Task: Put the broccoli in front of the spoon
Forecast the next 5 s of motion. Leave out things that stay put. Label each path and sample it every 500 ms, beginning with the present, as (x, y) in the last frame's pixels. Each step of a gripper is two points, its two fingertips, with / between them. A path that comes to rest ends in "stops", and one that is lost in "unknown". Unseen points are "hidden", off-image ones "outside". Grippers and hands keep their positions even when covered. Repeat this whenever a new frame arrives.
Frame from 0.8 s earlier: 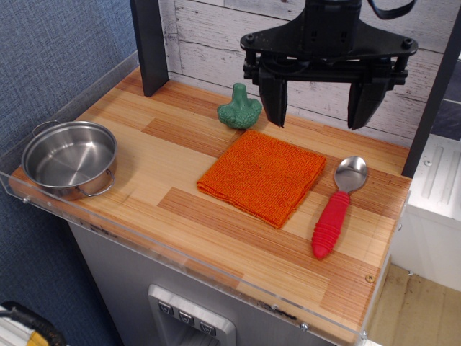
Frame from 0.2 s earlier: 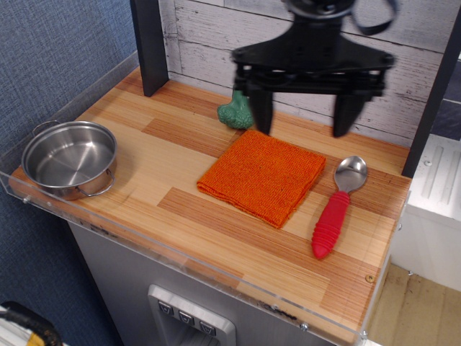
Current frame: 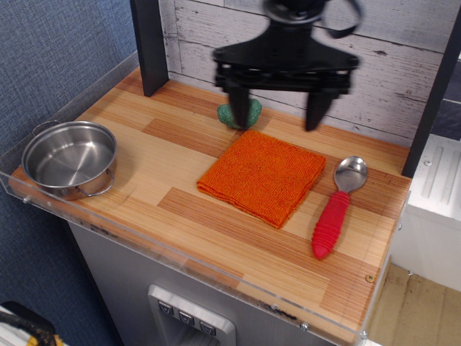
green toy broccoli: (239, 110) (239, 110) (239, 110) (239, 110) (237, 111) (227, 102) (224, 110) (239, 153) (254, 196) (260, 236) (259, 250)
black robot gripper: (243, 130)/(308, 130) (219, 113)/(274, 113) (211, 102)/(258, 102) (220, 98)/(259, 99) (225, 97)/(250, 98) (219, 88)/(236, 89) (217, 95)/(236, 97) (232, 138)/(253, 139) (246, 180)/(270, 181) (251, 220)/(276, 221) (250, 234)/(274, 235)

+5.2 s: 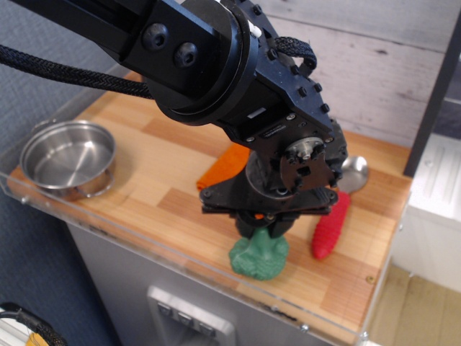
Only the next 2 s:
black robot gripper: (249, 237)/(273, 238) (231, 237)/(284, 237) (225, 196)/(290, 192) (168, 152)/(231, 142) (122, 118)/(177, 107)

